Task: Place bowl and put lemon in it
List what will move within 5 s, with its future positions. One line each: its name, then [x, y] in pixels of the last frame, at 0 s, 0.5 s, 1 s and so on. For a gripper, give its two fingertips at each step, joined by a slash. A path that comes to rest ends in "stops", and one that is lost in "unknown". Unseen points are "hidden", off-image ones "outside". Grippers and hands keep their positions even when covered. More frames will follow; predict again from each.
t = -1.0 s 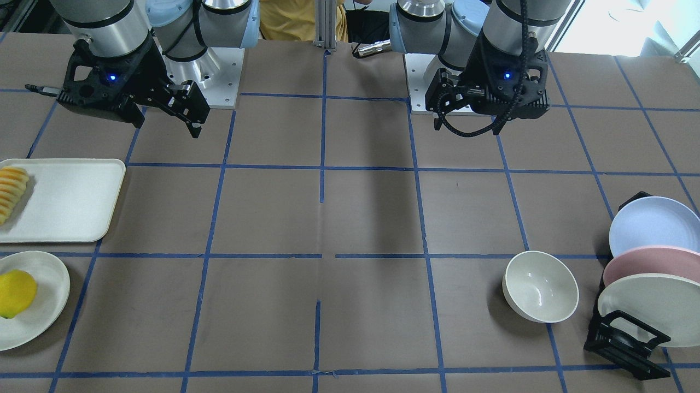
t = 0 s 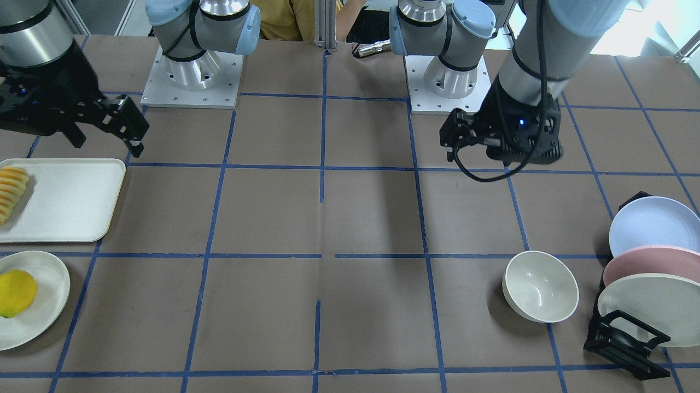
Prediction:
white bowl: [540, 287] [540, 287] [540, 287] [540, 287] [534, 287] [526, 286] [494, 277] [420, 265] [333, 252] [318, 253] [318, 254]
yellow lemon: [15, 294] [15, 294] [15, 294] [15, 294] [14, 292] [11, 291] [5, 249] [49, 222] [112, 204] [162, 202] [214, 212]
robot's left gripper: [503, 163]/[452, 159] [566, 245]/[521, 242] [588, 283]/[546, 282] [581, 290]/[542, 290] [569, 292]/[542, 292] [552, 289]/[552, 289] [531, 282]/[531, 282] [422, 272]/[422, 272] [351, 257]/[351, 257] [348, 255]/[348, 255] [378, 256]/[349, 255]
robot's right gripper: [135, 154]/[81, 145] [54, 217]/outside [8, 269]/outside [19, 291]/outside [26, 295]/outside [23, 295]/outside [13, 259]/outside [45, 210]/[13, 207] [127, 203]/[95, 199] [177, 201]/[146, 196] [228, 210]/[197, 206]

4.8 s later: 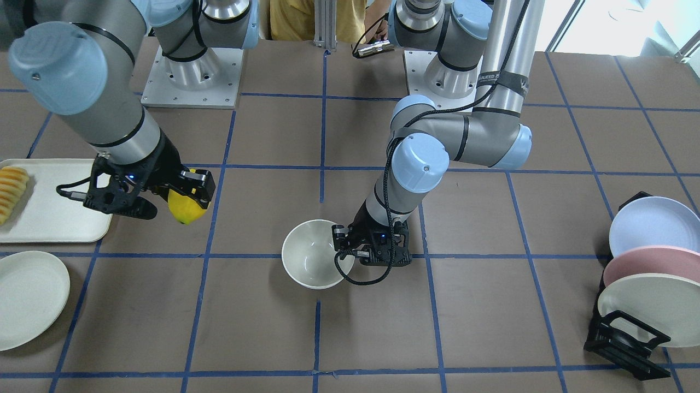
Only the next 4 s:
yellow lemon: [188, 202] [246, 223] [300, 243] [310, 249] [318, 253] stops
robot's left gripper: [357, 257]/[344, 257] [427, 245]/[383, 239] [497, 181]/[445, 174] [511, 147]/[456, 139] [517, 145]/[462, 137] [516, 144]/[461, 136] stops
robot's right gripper: [205, 203]/[175, 198] [260, 217]/[230, 215] [315, 240]/[287, 239] [331, 248]/[305, 247] [332, 253]/[306, 252] [331, 255]/[305, 254] [332, 255]/[295, 254] [306, 235]/[260, 231] [233, 191]/[183, 185]

